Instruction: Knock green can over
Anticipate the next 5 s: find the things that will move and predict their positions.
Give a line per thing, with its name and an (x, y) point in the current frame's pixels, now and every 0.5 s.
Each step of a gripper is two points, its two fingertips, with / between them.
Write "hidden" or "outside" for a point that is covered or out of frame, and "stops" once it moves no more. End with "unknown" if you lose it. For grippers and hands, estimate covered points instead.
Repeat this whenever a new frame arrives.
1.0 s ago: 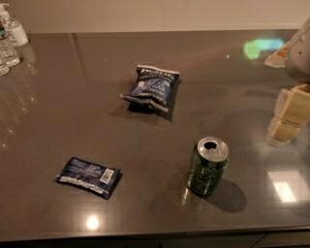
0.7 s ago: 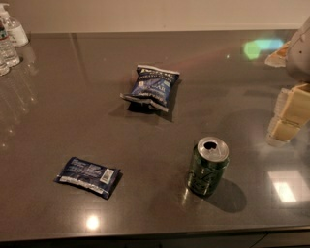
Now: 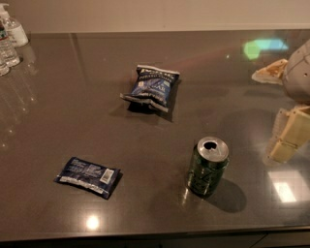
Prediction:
green soda can: (208, 167) (208, 167) (208, 167) (208, 167) (208, 167) (209, 166) (211, 165) (219, 157) (228, 143) (245, 139) (262, 138)
robot gripper: (252, 77)/(268, 163) (231, 92)/(254, 183) (214, 105)/(242, 200) (202, 114)/(233, 209) (197, 122)/(225, 208) (196, 130)/(217, 198) (198, 143)/(207, 177) (205, 134)/(212, 168) (214, 118)/(220, 155) (227, 118)/(238, 153) (242, 118)/(255, 153)

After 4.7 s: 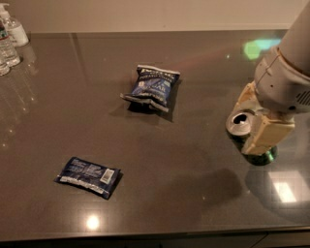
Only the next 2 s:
green soda can: (250, 138) (268, 138) (271, 141) (263, 144) (248, 147)
robot gripper: (231, 118)/(244, 152) (247, 119)/(261, 153) (249, 121)/(264, 156) (244, 122)/(263, 163) (235, 117)/(265, 174)

